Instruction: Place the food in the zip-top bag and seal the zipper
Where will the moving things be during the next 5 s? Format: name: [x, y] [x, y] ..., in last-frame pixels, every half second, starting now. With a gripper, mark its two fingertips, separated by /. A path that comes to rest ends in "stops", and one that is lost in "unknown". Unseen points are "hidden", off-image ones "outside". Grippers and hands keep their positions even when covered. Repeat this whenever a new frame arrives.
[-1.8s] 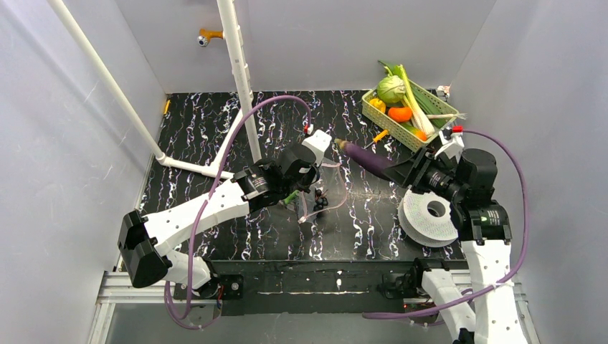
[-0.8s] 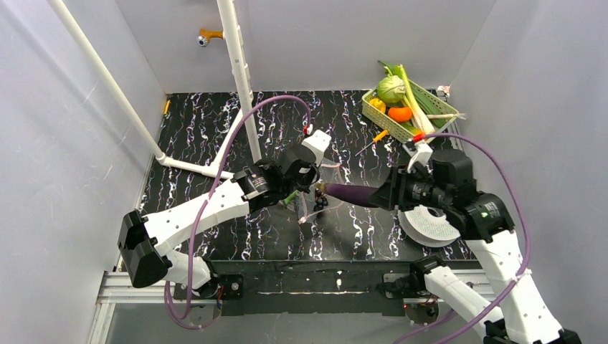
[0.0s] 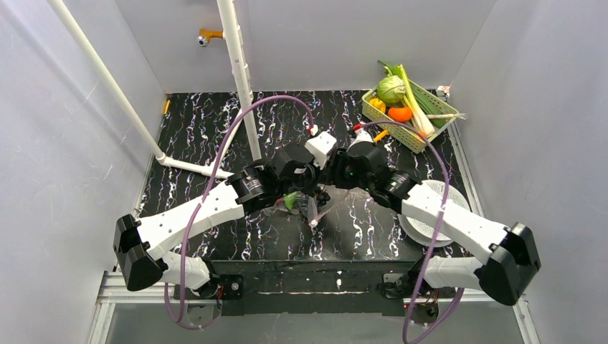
robot's right gripper: [317, 174]/[329, 176] [310, 175]/[330, 179] [338, 169]/[360, 171] [358, 169]/[387, 173] [371, 162]/[397, 173] [382, 149]/[406, 163] [402, 111]/[422, 127] [394, 106]/[409, 123] [381, 86]/[399, 97] [378, 103]/[390, 110] [378, 102]/[385, 106]

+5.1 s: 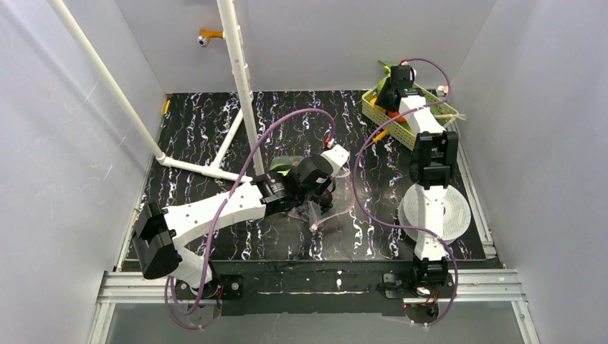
yellow pear-shaped fruit: [379, 103] [395, 95] [394, 142] [371, 180] [358, 174] [331, 180] hidden hidden hidden hidden hidden
green cabbage: [390, 89] [384, 100] stops
robot's right gripper: [378, 102]/[385, 106] [397, 92]/[405, 96] [396, 136]/[403, 141] [375, 176]/[382, 179] [352, 188]/[358, 186] [327, 184]/[334, 183] [310, 176]/[319, 176] [316, 180]/[335, 181] [341, 176]/[365, 176] [359, 165]/[388, 167] [370, 148]/[399, 154]

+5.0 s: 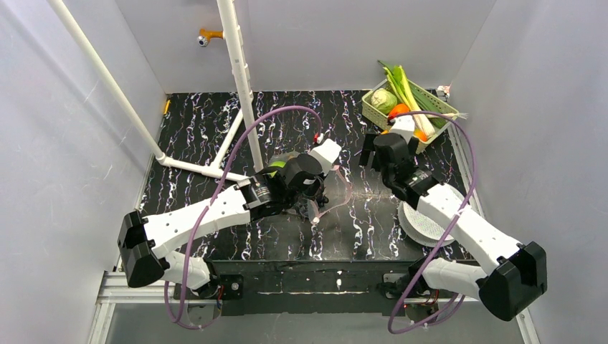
round orange tomato: [399, 113] [399, 113] [399, 113] [399, 114] [398, 116] [408, 124] [402, 126] [375, 159] [360, 191] [339, 202] [317, 201]
robot's right gripper: [368, 151]/[396, 156] [388, 113]/[414, 125] [397, 93]/[416, 109] [395, 108]/[409, 124] [392, 112]/[400, 122] [407, 117]/[411, 130] [406, 119]/[407, 131] [369, 151]/[373, 160] [356, 206]/[366, 210] [342, 204]/[352, 204] [310, 200]/[320, 201]

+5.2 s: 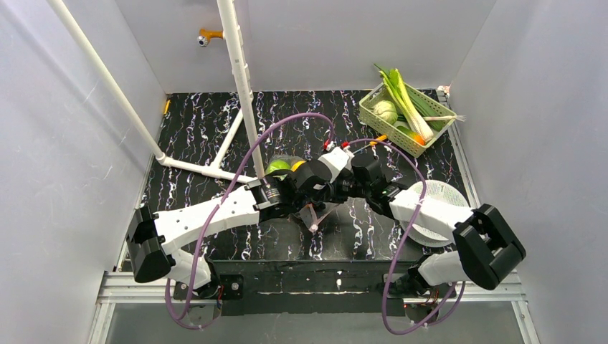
clear zip-top bag: [308, 191] [308, 191] [308, 191] [311, 192] [315, 193] [321, 184] [314, 181] [322, 183] [325, 185] stops
purple eggplant: hidden hidden hidden hidden hidden [319, 202] [309, 195] [318, 194] [323, 195] stops
yellow pear-shaped fruit: [301, 171] [300, 170] [300, 169] hidden hidden [323, 166] [320, 166] [334, 175] [337, 179] stops
round orange tomato: [313, 199] [315, 201] [319, 204] [321, 201] [324, 195] [322, 185] [313, 174] [320, 171] [324, 173] stops
green leafy vegetable: [279, 174] [279, 174] [279, 174] [287, 187] [297, 207] hidden [326, 206] [332, 214] [333, 218] [337, 219] [339, 220]
robot's left gripper: [321, 183]/[321, 183] [321, 182]/[321, 182] [321, 182]/[321, 182] [321, 182]/[321, 182] [312, 170]/[330, 187] [294, 167]/[315, 195] [279, 195]/[299, 210] [287, 186]/[305, 197] [269, 193]/[291, 214] [288, 182]/[306, 200] [295, 181]/[305, 200]
robot's right gripper: [306, 197]/[315, 198] [316, 199]/[334, 200] [340, 204]/[362, 204] [336, 201]/[339, 201] [338, 186]/[338, 186] [341, 171]/[341, 171] [325, 160]/[325, 160] [327, 158]/[327, 158] [332, 161]/[332, 161] stops

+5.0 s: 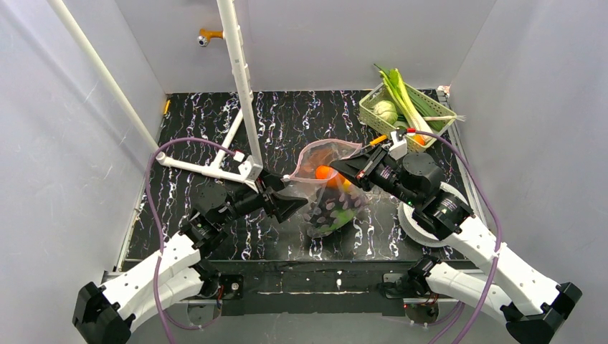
clear zip-top bag: [328, 189] [329, 190] [329, 193] [320, 196] [314, 202] [313, 203] [314, 202] [316, 197] [316, 199] [315, 201] [316, 204]
purple eggplant: [326, 197] [326, 198] [326, 201] [313, 204] [308, 210] [308, 211] [308, 212] [309, 208] [308, 208] stops
yellow pear-shaped fruit: [340, 181] [339, 181] [335, 178] [329, 181] [328, 190] [328, 193] [327, 187] [330, 178] [329, 181] [329, 182] [330, 186]
round orange tomato: [327, 176] [325, 176] [328, 180] [329, 194] [328, 200] [329, 203] [328, 204] [331, 202] [331, 204] stops
dark grape bunch: [327, 211] [327, 213] [325, 217] [304, 219] [302, 223] [302, 225] [303, 224] [304, 219] [303, 219] [302, 221] [303, 224]
green leafy vegetable: [339, 220] [339, 220] [338, 221] [322, 221] [316, 222] stops
robot's left gripper: [295, 182]/[305, 200] [301, 186]/[307, 199] [303, 189]/[303, 189] [304, 188]/[305, 189] [301, 197]/[301, 198] [302, 199]/[302, 200] [299, 192]/[303, 207] [304, 190]/[307, 203] [307, 190]/[308, 198] [308, 194]/[308, 202] [307, 198]/[307, 199]
robot's right gripper: [333, 162]/[333, 162] [333, 162]/[333, 162] [329, 162]/[337, 168] [348, 185]/[371, 169] [308, 198]/[321, 178] [308, 192]/[312, 187] [317, 192]/[317, 192] [316, 190]/[316, 190] [311, 193]/[311, 193] stops

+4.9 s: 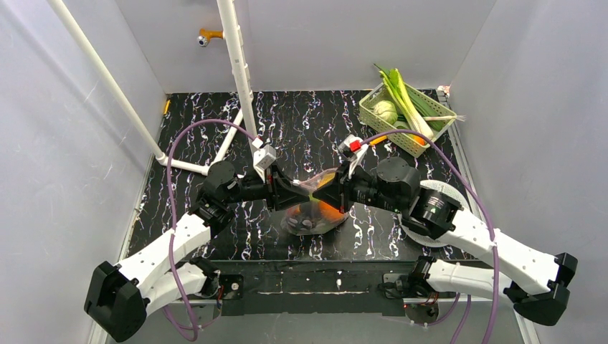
clear zip-top bag: [315, 203] [321, 208] [322, 209] [322, 209] [322, 210] [322, 212] [321, 215] [316, 213] stops
yellow pear-shaped fruit: [330, 185] [334, 192] [336, 195] [336, 195] [335, 195] [337, 200] [338, 207] [333, 206] stops
round orange tomato: [333, 207] [333, 212] [333, 213] [333, 213] [333, 214] [333, 217] [333, 221] [323, 219] stops
green leafy vegetable: [317, 222] [318, 225] [318, 225] [318, 225] [318, 226] [318, 230] [318, 234] [312, 236] stops
robot's left gripper: [307, 197]/[308, 200] [307, 203]/[307, 203] [307, 204]/[307, 204] [306, 204]/[306, 204] [306, 205]/[306, 205] [303, 200]/[303, 200] [298, 192]/[298, 192] [286, 183]/[286, 183] [286, 182]/[286, 182] [286, 182]/[286, 182] [276, 169]/[287, 183]
robot's right gripper: [314, 193]/[314, 193] [306, 188]/[314, 176] [292, 192]/[297, 182] [289, 191]/[292, 185] [290, 189]/[291, 189] [312, 189]/[312, 189] [348, 196]/[348, 196] [369, 201]/[369, 201] [344, 215]/[362, 190] [313, 198]/[328, 175] [321, 175]/[321, 175]

